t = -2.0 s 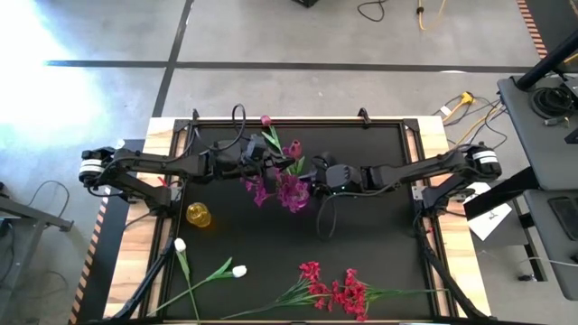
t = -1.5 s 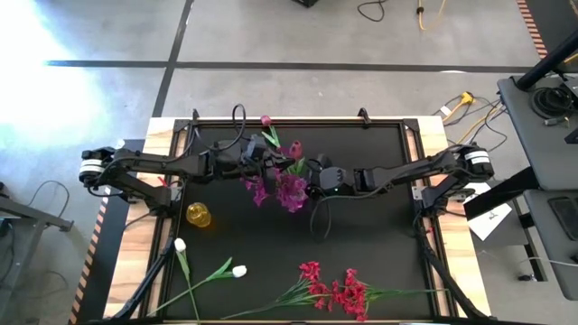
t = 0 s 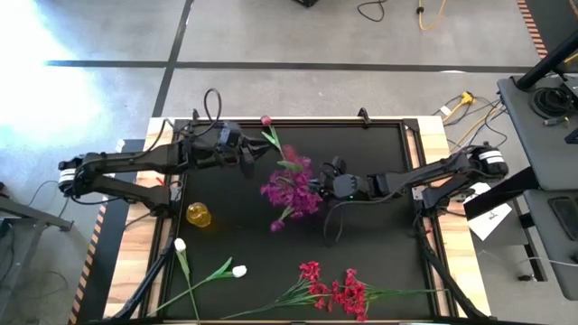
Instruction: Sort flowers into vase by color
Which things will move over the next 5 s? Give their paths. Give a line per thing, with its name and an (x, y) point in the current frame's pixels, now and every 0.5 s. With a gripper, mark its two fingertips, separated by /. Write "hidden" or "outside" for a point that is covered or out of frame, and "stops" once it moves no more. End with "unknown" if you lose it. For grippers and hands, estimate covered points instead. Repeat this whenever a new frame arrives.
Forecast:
purple flower bunch: (290, 195) (294, 186) (297, 182) stops
purple glass vase: (304, 201) (322, 200) (325, 200) (325, 200) (325, 200) (325, 200) (325, 200) (325, 200) (325, 200) hidden hidden
purple tulip: (293, 169) (316, 165) (331, 162) stops
purple tulip: (275, 143) (275, 143) (275, 143) (275, 143) (275, 143) (275, 143) (275, 141) (273, 129) (272, 137) (275, 178) (300, 175)
left gripper: (270, 142)/(270, 145) (265, 139)/(265, 143) (264, 139)/(264, 143) (261, 143)/(261, 151) (258, 146)/(258, 159) (277, 140)/(271, 152) (279, 137)/(275, 142) (277, 122)/(275, 125) (278, 131)/(277, 135) (283, 181)/(283, 184) (283, 181)/(283, 187)
right gripper: (301, 182)/(300, 190) (320, 179)/(319, 185) (325, 178)/(324, 184) (336, 173)/(334, 185) (346, 168)/(343, 187) (357, 154)/(348, 170) (361, 148)/(352, 164) (346, 148)/(340, 165) (320, 158)/(317, 173) (284, 183)/(282, 189) (306, 180)/(304, 185)

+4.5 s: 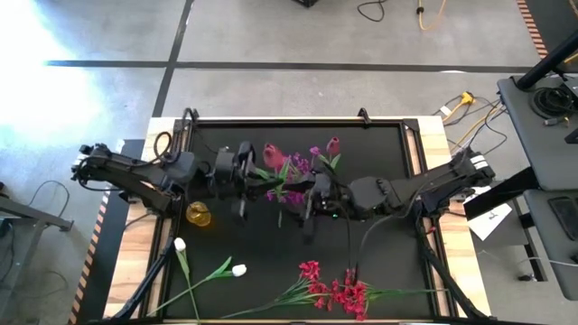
purple tulip: (275, 178) (300, 175) (326, 172) (339, 164) (337, 158) (333, 161) (323, 166) (317, 172) stops
left gripper: (283, 181)/(283, 184) (283, 181)/(283, 187) (283, 181)/(283, 189) (283, 182)/(281, 191) (283, 183)/(281, 192) (283, 183)/(281, 192) (282, 183)/(280, 193) (271, 185)/(268, 198) (254, 230)/(242, 245) (240, 274)/(222, 288) (225, 275)/(211, 285)
right gripper: (284, 183)/(282, 189) (306, 180)/(304, 185) (329, 177)/(327, 181) (342, 170)/(340, 173) (339, 164)/(337, 168) (331, 169)/(330, 172) (328, 170)/(323, 181) (331, 171)/(324, 189) (340, 169)/(333, 187) (344, 167)/(337, 183) (344, 166)/(336, 182)

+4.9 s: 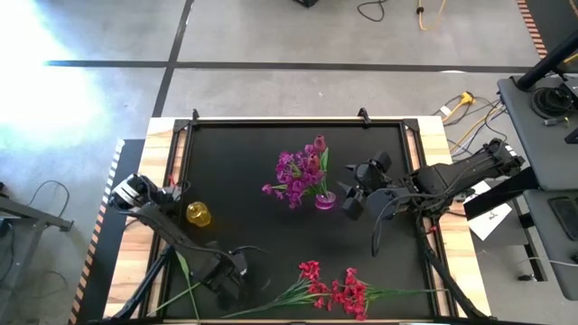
white tulip: (206, 282) (206, 282) (202, 245) (198, 208) (194, 172) (195, 172) (196, 174) (197, 182) (204, 193) (211, 190) (211, 187)
white tulip: (186, 274) (188, 274) (192, 274) (196, 274) stops
left gripper: (228, 275)/(210, 287) (216, 275)/(212, 279) (210, 240)/(208, 243) (204, 204)/(203, 208) (199, 169)/(199, 172) (200, 170)/(200, 174) (202, 172)/(202, 176) (199, 174)/(200, 184) (186, 181)/(186, 206) (190, 211)/(178, 232) (194, 235)/(179, 250)
right gripper: (344, 166)/(336, 182) (344, 166)/(336, 182) (345, 172)/(337, 187) (346, 178)/(337, 193) (347, 183)/(338, 198) stops

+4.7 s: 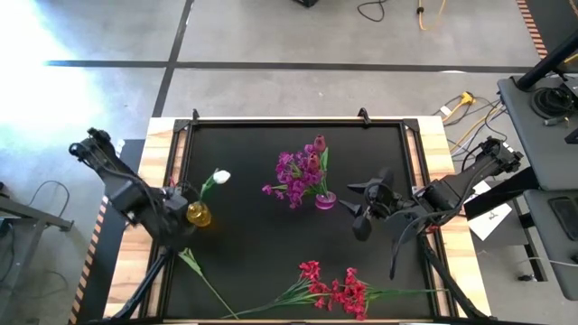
white tulip: (201, 274) (201, 274) (202, 274) (202, 274) (223, 257) (226, 225) (204, 186) (197, 173) (193, 176) (197, 185) (202, 189)
left gripper: (193, 227)/(175, 245) (195, 240)/(182, 253) (196, 253)/(188, 261) (198, 266)/(195, 269) (222, 249)/(220, 252) (227, 225)/(225, 228) (205, 190)/(205, 194) (198, 178)/(198, 182) (195, 180)/(195, 186) (187, 183)/(186, 199) (201, 212)/(195, 232)
right gripper: (346, 187)/(338, 200) (345, 182)/(337, 196) (345, 177)/(337, 191) (344, 172)/(336, 187) (343, 170)/(335, 185) (343, 170)/(335, 185) (341, 176)/(333, 192) (341, 184)/(334, 199) (341, 187)/(335, 201) (341, 187)/(335, 201) (345, 194)/(340, 210)

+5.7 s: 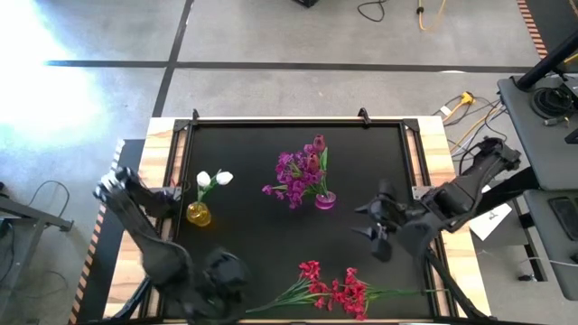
white tulip: (202, 190) (202, 190) (202, 190) (202, 190) (202, 189) (202, 187) (200, 185) (197, 183) stops
red flower bunch: (291, 292) (291, 292) (292, 292) (295, 286) (263, 244) (224, 193) (200, 163) (202, 168) (201, 185) (199, 205) (199, 209)
left gripper: (242, 280)/(224, 293) (284, 292)/(275, 311) (290, 297)/(289, 304) (289, 292)/(290, 296) (260, 252)/(260, 255) (223, 203)/(223, 207) (201, 175)/(201, 179) (201, 177)/(201, 181) (194, 182)/(193, 193) (187, 187)/(183, 207) (186, 190)/(181, 213)
right gripper: (354, 210)/(350, 229) (390, 236)/(385, 255) (399, 279)/(408, 302) (398, 280)/(408, 303) (390, 260)/(396, 282) (382, 234)/(382, 255) (375, 216)/(370, 235) (369, 208)/(363, 224) (366, 214)/(358, 230) (362, 224)/(354, 239) (362, 246)/(357, 262)

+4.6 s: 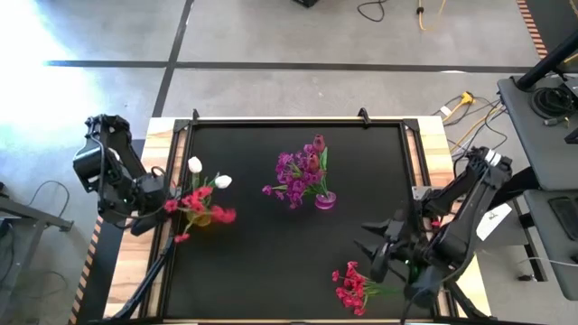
red flower bunch: (369, 289) (369, 290) (369, 291) (337, 281) (277, 249) (250, 215) (246, 205) (249, 201) (242, 197) (187, 178) (160, 167)
left gripper: (185, 188)/(182, 210) (186, 190)/(181, 214) (186, 192)/(180, 217) (187, 187)/(182, 213) (190, 179)/(187, 205) (202, 186)/(197, 213) (233, 201)/(226, 228) (253, 206)/(250, 222) (246, 207)/(245, 210) (200, 192)/(199, 196) (176, 184)/(175, 188)
right gripper: (361, 226)/(353, 241) (362, 251)/(358, 268) (363, 277)/(363, 294) (338, 277)/(338, 282) (285, 249)/(284, 254) (257, 221)/(257, 225) (253, 214)/(253, 219) (255, 211)/(255, 221) (258, 206)/(258, 227) stops

